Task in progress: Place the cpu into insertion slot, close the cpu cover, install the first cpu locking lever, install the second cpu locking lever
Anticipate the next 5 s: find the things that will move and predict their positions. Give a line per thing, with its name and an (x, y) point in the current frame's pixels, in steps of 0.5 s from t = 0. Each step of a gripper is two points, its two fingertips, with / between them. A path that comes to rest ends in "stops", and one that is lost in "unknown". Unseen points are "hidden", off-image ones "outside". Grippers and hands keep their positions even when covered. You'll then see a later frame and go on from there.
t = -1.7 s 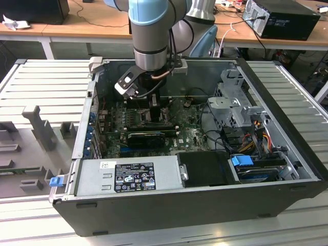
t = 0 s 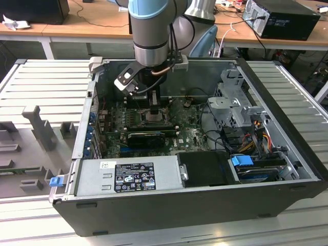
gripper: (155, 115)/(155, 115) (155, 114)/(155, 114) (155, 114)/(155, 114) (155, 113)/(155, 113) (156, 112)/(156, 112) (156, 110)/(156, 110) (156, 107)/(156, 107) (156, 104)/(156, 103) (157, 100)/(157, 100) (164, 100)/(164, 100) (169, 100)/(169, 100)

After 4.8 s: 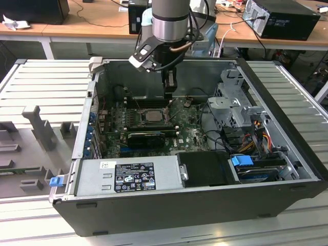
gripper: (168, 100)/(168, 100) (170, 100)/(170, 100) (173, 100)/(173, 100) (181, 101)/(181, 101) (188, 104)/(188, 103) (187, 106)/(187, 106) (185, 106)/(185, 106) (184, 106)/(184, 106) stops

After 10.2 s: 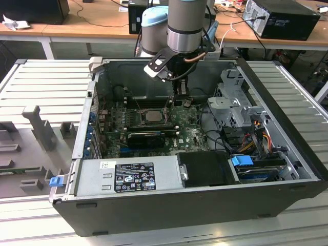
metal CPU socket cover: (169, 108) (168, 108) (168, 108) (167, 108) (167, 108) (167, 108) (166, 108) (165, 108) (161, 108) (157, 113) (154, 116)
gripper: (178, 107)/(178, 106) (177, 107)/(177, 106) (176, 107)/(176, 106) (176, 107)/(176, 106) (175, 107)/(175, 107) (174, 107)/(174, 107) (174, 107)/(174, 107) (173, 107)/(173, 107) stops

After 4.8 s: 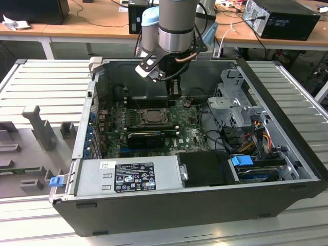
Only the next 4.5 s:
gripper: (171, 107)/(171, 107) (170, 107)/(170, 107) (170, 107)/(170, 107) (169, 107)/(169, 107) (169, 107)/(169, 107) (168, 107)/(168, 107) (168, 107)/(168, 107) (166, 107)/(165, 107) (160, 108)/(160, 108) (155, 108)/(155, 108)

